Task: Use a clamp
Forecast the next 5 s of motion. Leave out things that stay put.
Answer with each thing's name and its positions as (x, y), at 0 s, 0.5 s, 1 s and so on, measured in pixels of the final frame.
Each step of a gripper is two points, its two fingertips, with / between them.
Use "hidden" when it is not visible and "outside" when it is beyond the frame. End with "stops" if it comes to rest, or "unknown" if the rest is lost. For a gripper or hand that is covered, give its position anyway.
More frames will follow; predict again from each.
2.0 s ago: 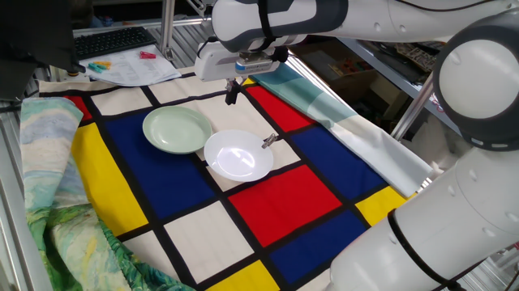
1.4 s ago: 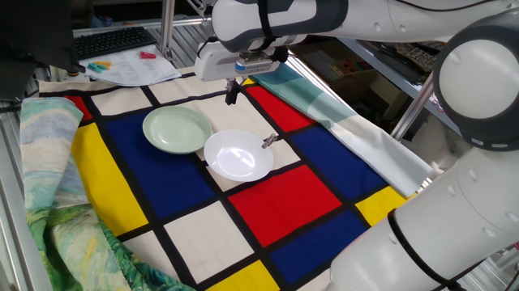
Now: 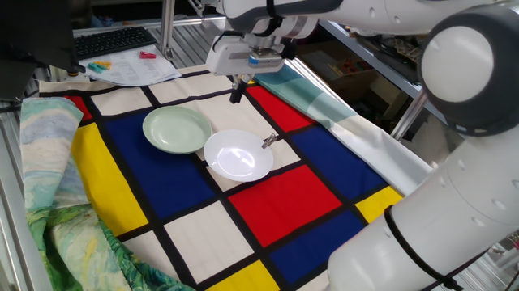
gripper: (235, 103)/(235, 103) (235, 102)/(235, 102) (234, 102)/(234, 102) (235, 103)/(235, 103) (236, 103)/(236, 103) (242, 107)/(242, 107) (257, 108)/(257, 108) (273, 110)/(273, 110) (284, 114)/(284, 114) (284, 119)/(284, 119) (284, 121)/(284, 121)

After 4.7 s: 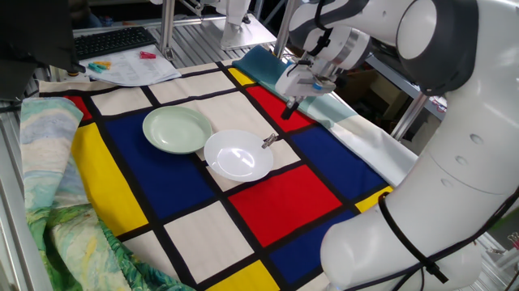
gripper: (284, 120)/(284, 120) (284, 120)/(284, 120) (284, 121)/(284, 121) (284, 121)/(284, 121) (288, 121)/(288, 121) (288, 124)/(288, 124) (287, 130)/(287, 130) (287, 133)/(287, 133) stops

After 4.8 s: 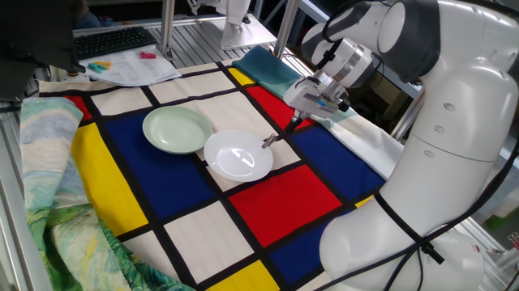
gripper: (286, 134)/(286, 134) (287, 134)/(287, 134) (286, 135)/(286, 135) (282, 139)/(282, 139) (278, 141)/(278, 141) (279, 141)/(279, 141) (279, 141)/(279, 141) (279, 141)/(279, 141) (285, 143)/(272, 139) (278, 147)/(264, 139) (278, 146)/(263, 138)

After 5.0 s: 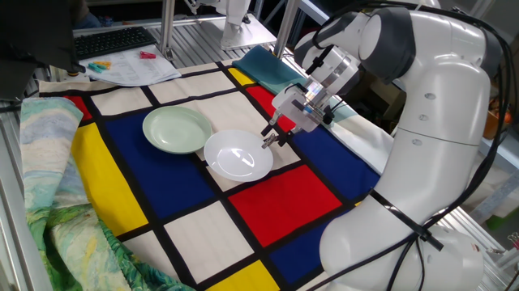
silver metal clip: (269, 141) (269, 141) (269, 141) (268, 141) (268, 141) (269, 141) (275, 136) (272, 136) (264, 137) (254, 139) (250, 139)
gripper: (277, 146)/(263, 138) (276, 147)/(262, 138) (276, 147)/(262, 138) (276, 147)/(262, 138) (276, 147)/(262, 139) (273, 141)/(271, 140) (278, 135)/(276, 134) (275, 134)/(273, 134) (267, 136)/(265, 135) (256, 137)/(253, 137) (251, 137)/(248, 137)

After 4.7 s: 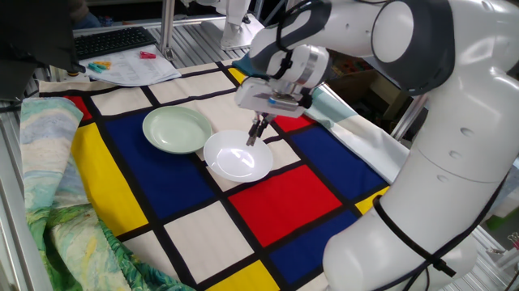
silver metal clip: (251, 139) (249, 140) (248, 140) (249, 140) (244, 140) (231, 142) (218, 144) (211, 144) (203, 145) (200, 146) (199, 146)
gripper: (254, 137)/(251, 137) (251, 137)/(248, 137) (252, 137)/(249, 137) (252, 137)/(249, 137) (252, 136)/(250, 137) (243, 137)/(240, 138) (228, 140)/(225, 141) (208, 142)/(204, 142) stops

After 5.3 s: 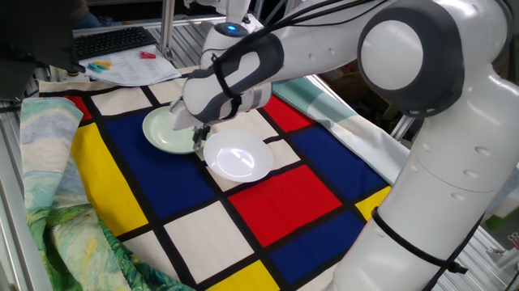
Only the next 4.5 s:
silver metal clip: (197, 145) (176, 143) (159, 141) (152, 140) (151, 140) (151, 139) hidden hidden hidden hidden
gripper: (201, 140)/(198, 141) (178, 140)/(174, 140) (161, 136)/(157, 137) (156, 135)/(152, 136) (155, 134)/(151, 134) (154, 133)/(151, 134) (152, 136)/(148, 138) stops

